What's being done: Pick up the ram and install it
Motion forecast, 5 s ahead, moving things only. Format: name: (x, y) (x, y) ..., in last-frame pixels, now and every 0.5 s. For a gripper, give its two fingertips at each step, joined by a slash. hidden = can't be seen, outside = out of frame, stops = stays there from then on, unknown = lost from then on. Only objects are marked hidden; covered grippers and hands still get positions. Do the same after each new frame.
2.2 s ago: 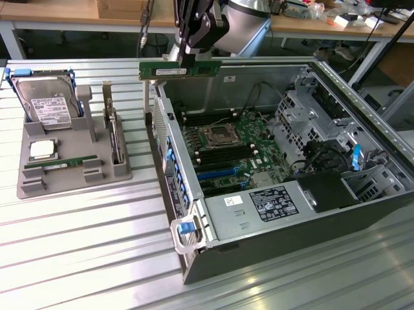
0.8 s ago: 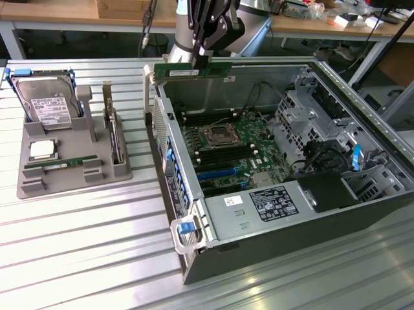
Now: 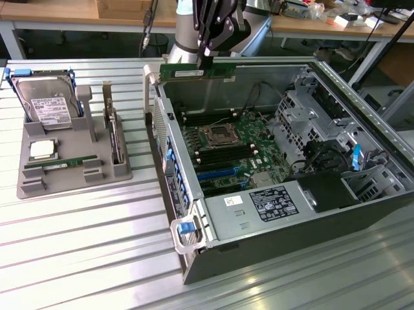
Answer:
green RAM stick: (197, 72) (202, 73) (207, 73) (212, 74) (217, 74) (222, 75) (227, 76) (231, 77) (236, 78) (241, 80) (246, 81)
gripper: (202, 66)/(203, 66) (205, 66)/(206, 67) (212, 67)/(212, 68) (216, 67)/(217, 68) (221, 68)/(222, 69) (225, 69)/(226, 70) (230, 70)/(231, 70) (235, 71)/(235, 72) (241, 72)/(241, 73) (247, 74)/(248, 75) (252, 76)/(253, 77)

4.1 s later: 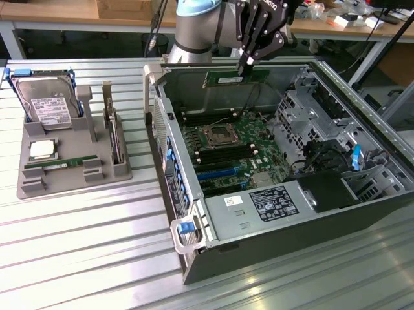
green RAM stick: (237, 79) (242, 80) (247, 82) (252, 83) (255, 83) (259, 85) (262, 88) (267, 90) stops
gripper: (242, 72)/(242, 73) (248, 74)/(249, 75) (253, 77)/(254, 77) (255, 77)/(256, 78) (258, 77)/(259, 78) (263, 80)/(263, 81) (267, 82)/(267, 83) (271, 85)/(272, 85) stops

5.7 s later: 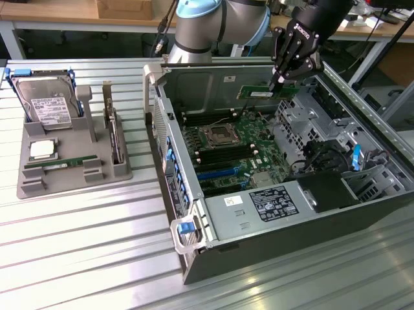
green RAM stick: (268, 93) (268, 94) (267, 96) (266, 98) (265, 100) (264, 101) (264, 103) (263, 104) (263, 105) stops
gripper: (273, 88)/(273, 89) (272, 90)/(272, 91) (271, 92)/(272, 92) (270, 94)/(271, 94) (270, 95)/(270, 96) (269, 97)/(269, 97) (268, 98)/(269, 99) (268, 99)/(268, 100) (267, 100)/(268, 101) stops

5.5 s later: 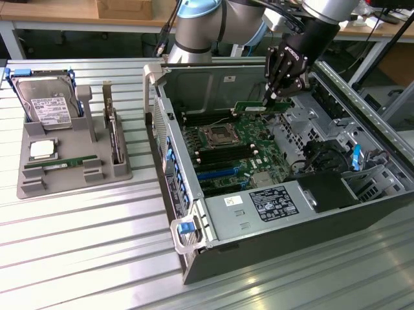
green RAM stick: (262, 108) (261, 109) (261, 110) (260, 110) (260, 111) (259, 112) (259, 114) (258, 115) stops
gripper: (266, 103)/(266, 104) (266, 104)/(266, 105) (265, 105)/(266, 106) (265, 106)/(265, 106) (264, 107)/(265, 107) (264, 108)/(264, 109) (263, 109)/(264, 110) (263, 111)/(263, 112) (262, 112)/(263, 113) stops

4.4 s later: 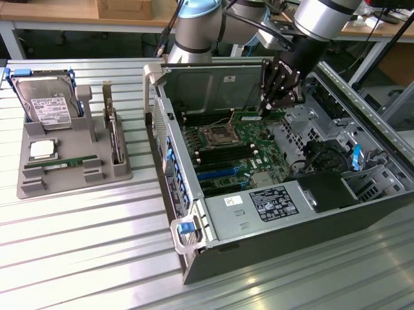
green RAM stick: (257, 118) (257, 118) (256, 119) (256, 121) (256, 122) (255, 123) (255, 124) (254, 126) (253, 127) stops
gripper: (262, 113)/(262, 114) (261, 114)/(262, 114) (261, 115)/(261, 116) (260, 117)/(260, 117) (259, 118)/(260, 119) (259, 119)/(259, 120) (258, 120)/(259, 121) (258, 122)/(258, 122) (257, 123)/(258, 124) stops

